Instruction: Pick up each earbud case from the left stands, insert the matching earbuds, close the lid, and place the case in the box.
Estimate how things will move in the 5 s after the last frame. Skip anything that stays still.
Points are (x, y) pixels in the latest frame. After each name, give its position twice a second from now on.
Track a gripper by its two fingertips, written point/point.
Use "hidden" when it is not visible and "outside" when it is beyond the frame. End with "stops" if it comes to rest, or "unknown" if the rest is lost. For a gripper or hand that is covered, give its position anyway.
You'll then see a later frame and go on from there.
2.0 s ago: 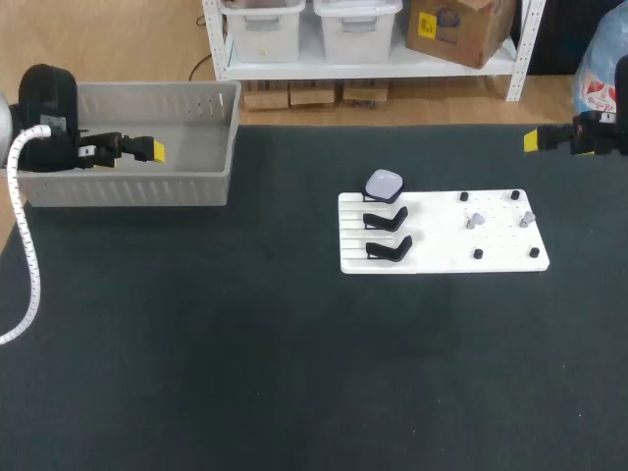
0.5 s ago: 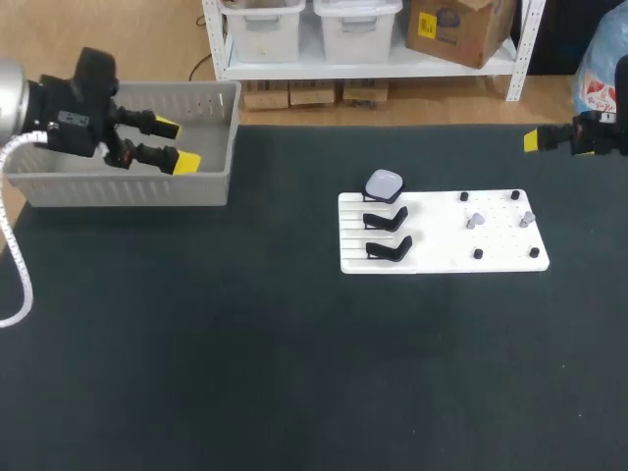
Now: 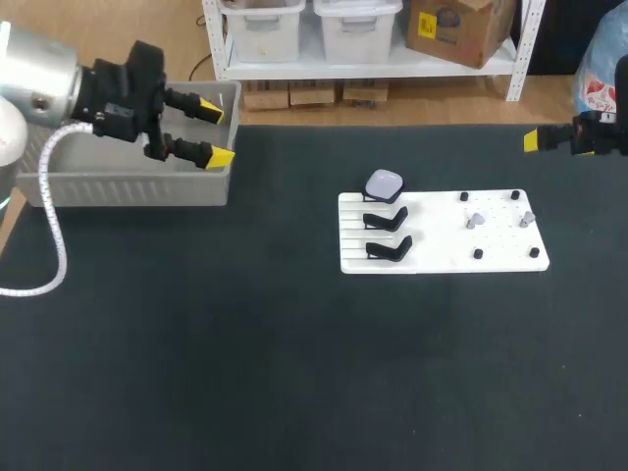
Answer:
robot's left gripper: (220, 119)/(230, 157) (228, 120)/(236, 158) (276, 135)/(275, 179) (308, 152)/(306, 190) (332, 162)/(330, 199) (348, 166)/(349, 201) (364, 168)/(365, 200) (371, 174)/(372, 200) (375, 177)/(375, 200) (380, 178)/(380, 198) (381, 181)/(381, 196)

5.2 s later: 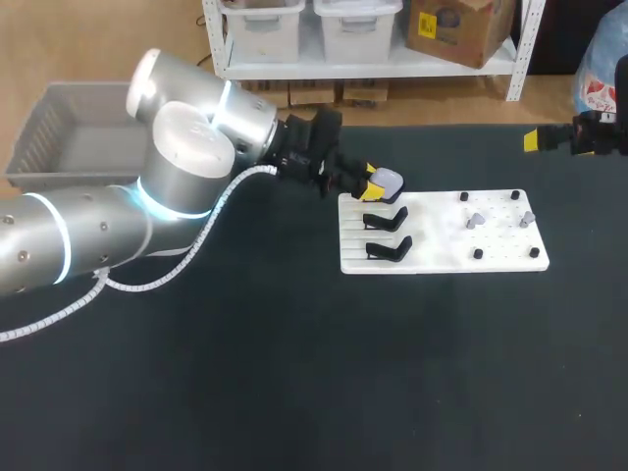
lavender earbud case: (386, 184) (384, 165) (386, 148) (390, 160) (392, 169) stops
robot's left gripper: (381, 183)/(381, 193) (382, 164)/(382, 174) (387, 144)/(386, 155) (388, 159)/(389, 171) (390, 168)/(390, 180) stops
robot's right gripper: (528, 146)/(571, 149) (528, 146)/(571, 149) (528, 146)/(571, 149) (528, 146)/(571, 149) (528, 146)/(571, 149) (516, 154)/(558, 154) (456, 215)/(495, 205) (409, 198)/(450, 191) (392, 184)/(436, 180) (393, 177)/(437, 175) (395, 167)/(439, 166)

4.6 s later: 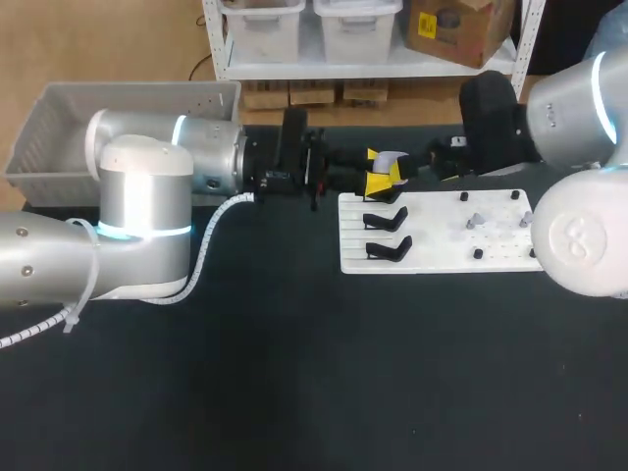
robot's right gripper: (394, 177)/(439, 175) (395, 162)/(440, 161) (420, 174)/(463, 152) (497, 208)/(547, 188) (518, 234)/(568, 203) (517, 228)/(548, 208) (520, 228)/(542, 213) (520, 228)/(540, 215) (523, 227)/(538, 217) (525, 224)/(537, 216) (528, 221)/(536, 216)

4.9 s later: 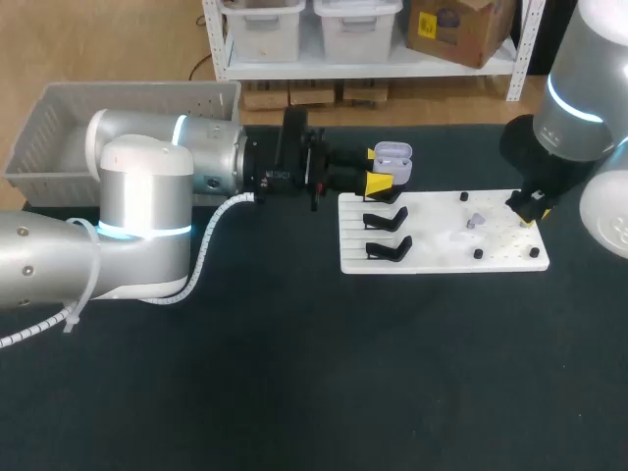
lavender earbud case: (392, 164) (392, 164) (392, 164) (398, 168) (405, 174) (407, 178) stops
lavender earbud: hidden hidden (506, 199) (504, 192) (497, 182) (488, 177) (473, 172) (448, 166) (428, 165) (418, 168) (416, 170)
robot's left gripper: (391, 166)/(391, 179) (391, 166)/(391, 179) (391, 166)/(391, 179) (392, 167)/(392, 180) (403, 177)/(403, 190) (406, 181)/(406, 194) stops
robot's right gripper: (528, 222)/(536, 217) (526, 210)/(535, 204) (500, 202)/(512, 199) (502, 204)/(514, 201) (486, 180)/(499, 181) (482, 179)/(495, 182) (473, 169)/(486, 172) (442, 168)/(453, 173) (425, 166)/(436, 171) (416, 168)/(427, 172) (415, 169)/(427, 173)

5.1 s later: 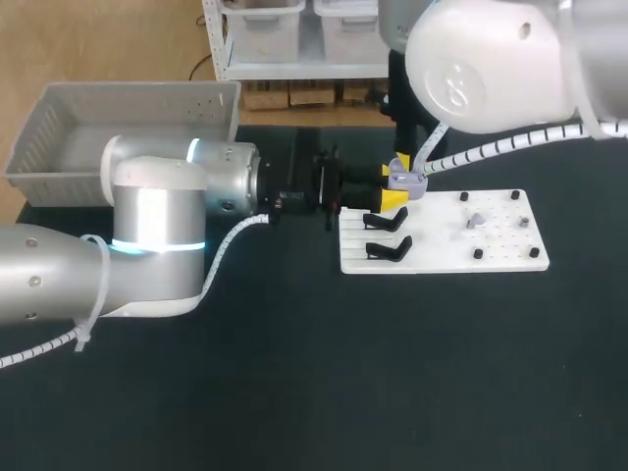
lavender earbud: (476, 220) (476, 220) (476, 220) (476, 220) (476, 220) (476, 220) (476, 220) (476, 220) (476, 220) (476, 220) (481, 206)
robot's right gripper: (416, 170)/(427, 174) (407, 171)/(429, 178) (401, 185)/(470, 192) (454, 197)/(512, 206) (463, 208)/(510, 214) (464, 213)/(492, 220) (468, 218)/(493, 226) (469, 219)/(490, 226) (468, 220)/(486, 226) (472, 221)/(481, 224) (476, 210)/(486, 213)

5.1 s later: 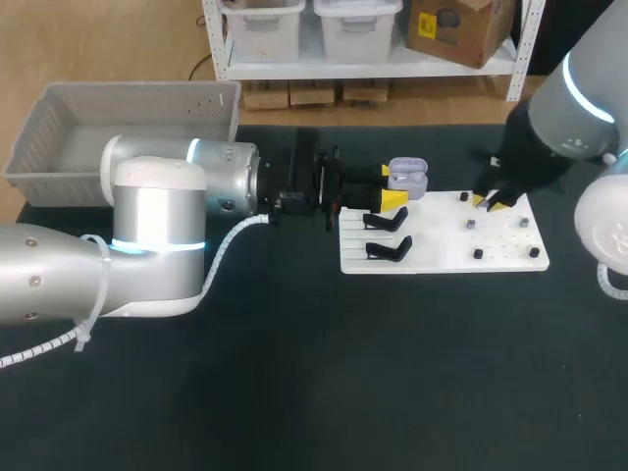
lavender earbud: (483, 203) (480, 179) (447, 166) (428, 164) (412, 168) (407, 168) (404, 169) (405, 170) (404, 172) (403, 174) (401, 176)
robot's right gripper: (478, 205)/(488, 209) (475, 179)/(486, 181) (442, 166)/(454, 167) (422, 164)/(434, 164) (405, 171)/(416, 169) (400, 168)/(411, 167) (397, 170)/(407, 169) (399, 170)/(409, 168) (398, 172)/(408, 170) (388, 173)/(411, 168) (394, 132)/(454, 134)

